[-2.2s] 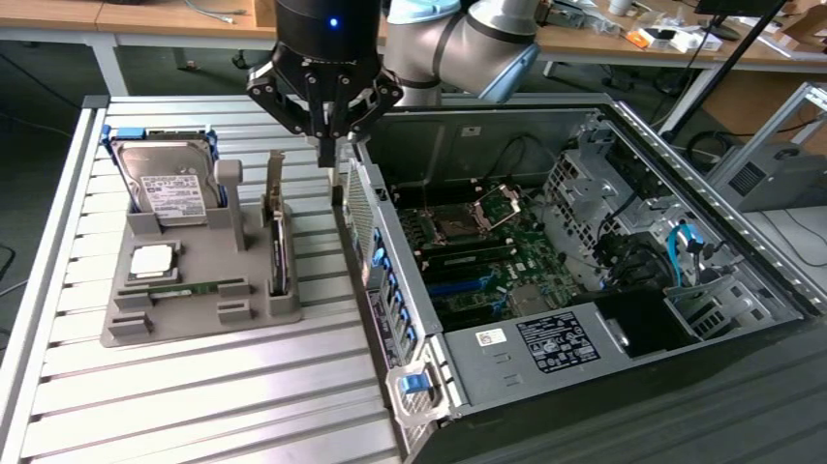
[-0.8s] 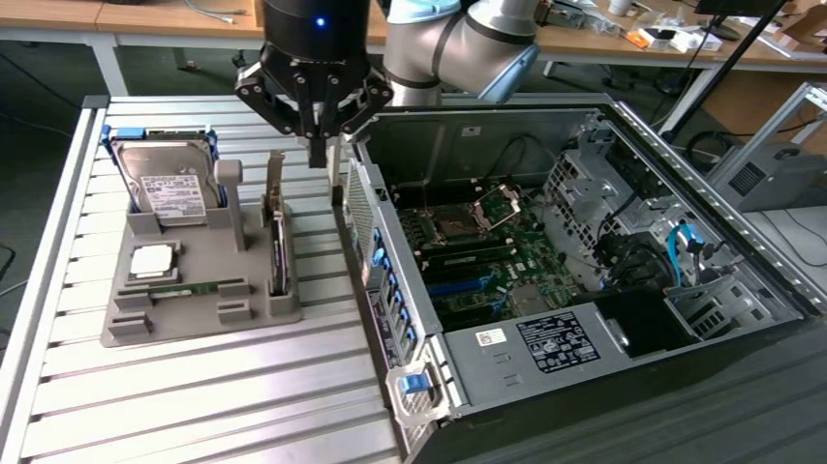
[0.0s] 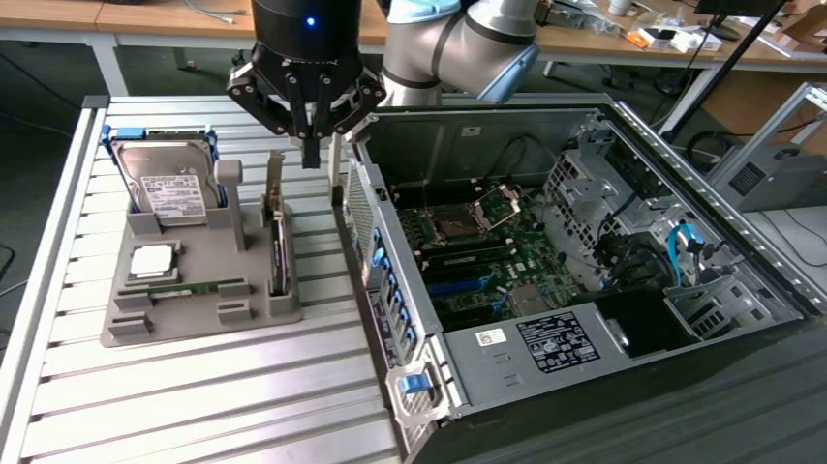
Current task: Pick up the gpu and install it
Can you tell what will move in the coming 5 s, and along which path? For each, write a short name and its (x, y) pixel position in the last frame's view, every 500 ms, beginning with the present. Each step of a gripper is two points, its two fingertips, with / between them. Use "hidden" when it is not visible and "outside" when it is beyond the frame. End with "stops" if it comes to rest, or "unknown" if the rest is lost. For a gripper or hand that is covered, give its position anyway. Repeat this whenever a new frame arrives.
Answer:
gripper: (311, 161)/(310, 161) (309, 161)/(308, 161) (307, 161)/(307, 161) (306, 161)/(305, 161) (305, 161)/(304, 161) (304, 161)/(303, 161) (302, 161)/(301, 161) (300, 161)/(299, 161) (298, 162)/(297, 162) (294, 162)/(294, 162) (290, 162)/(289, 162)

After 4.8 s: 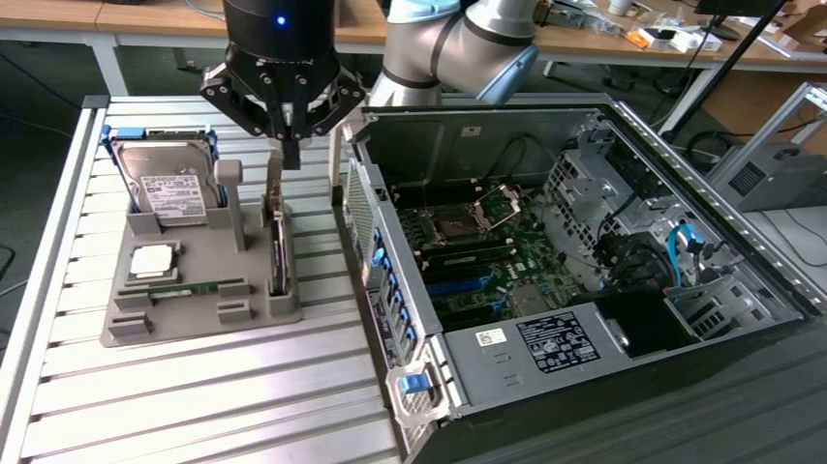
gripper: (291, 162)/(291, 162) (288, 162)/(287, 162) (282, 162)/(281, 162) (280, 163)/(279, 163) (280, 163)/(279, 163) (280, 163)/(279, 163) (289, 163)/(270, 163) (297, 162)/(262, 162) stops

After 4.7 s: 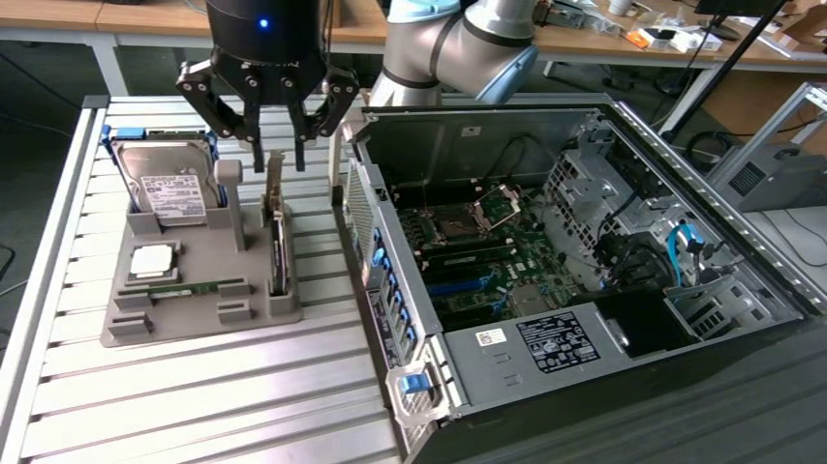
gripper: (297, 164)/(262, 164) (297, 167)/(262, 167) (297, 168)/(262, 169) (297, 170)/(263, 171) (297, 172)/(263, 172) (297, 173)/(263, 173) (297, 177)/(263, 178) stops

